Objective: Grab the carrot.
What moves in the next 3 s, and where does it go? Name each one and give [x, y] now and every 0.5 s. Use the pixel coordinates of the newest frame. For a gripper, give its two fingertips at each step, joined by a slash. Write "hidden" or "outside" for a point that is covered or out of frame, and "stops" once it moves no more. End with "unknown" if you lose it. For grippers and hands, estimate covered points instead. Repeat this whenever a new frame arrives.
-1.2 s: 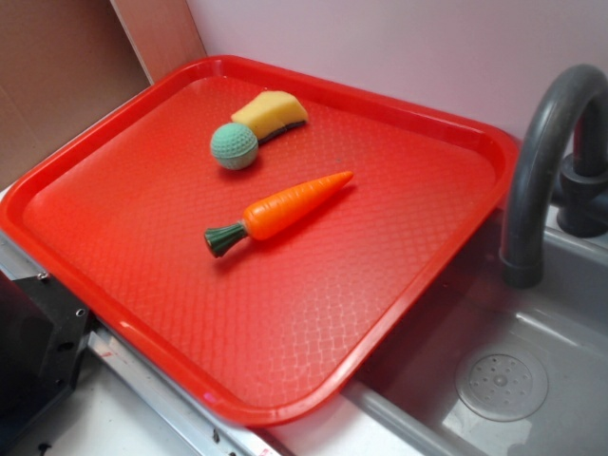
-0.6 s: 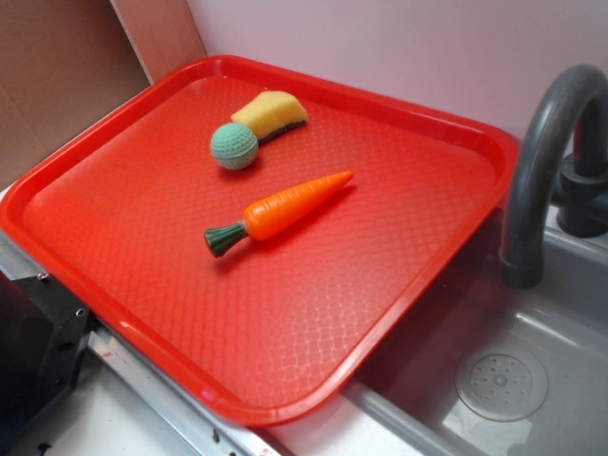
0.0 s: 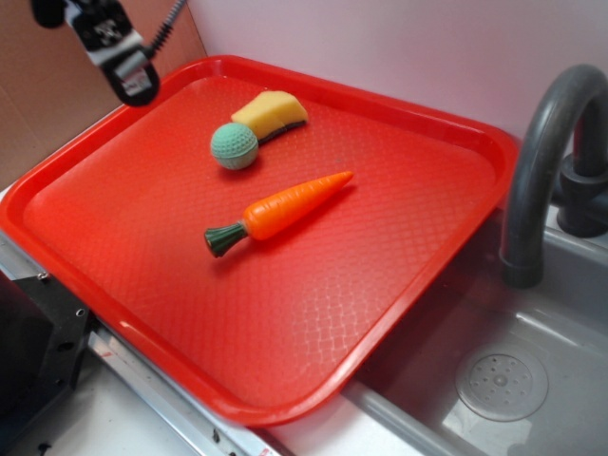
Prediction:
orange toy carrot: [279, 211] [280, 211] [281, 211] [282, 211] [244, 161] [197, 98] [169, 61]
robot's right gripper: [128, 65]/[154, 95] [217, 138]/[247, 182] [236, 178]/[271, 218] [250, 214]/[281, 254] [265, 231]/[286, 266] [225, 168]/[245, 198] [95, 43]/[119, 58]

